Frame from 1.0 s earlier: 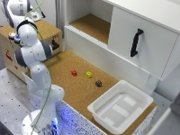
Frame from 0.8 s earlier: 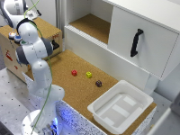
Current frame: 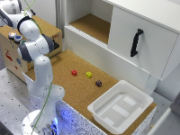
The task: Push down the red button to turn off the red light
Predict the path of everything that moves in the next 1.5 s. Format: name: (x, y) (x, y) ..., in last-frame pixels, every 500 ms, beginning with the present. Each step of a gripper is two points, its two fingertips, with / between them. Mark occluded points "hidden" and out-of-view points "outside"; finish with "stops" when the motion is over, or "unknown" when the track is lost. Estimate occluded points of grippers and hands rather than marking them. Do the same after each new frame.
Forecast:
gripper: (14, 25)/(12, 25) (12, 26)/(12, 26) (11, 29)/(11, 29) (10, 29)/(10, 29)

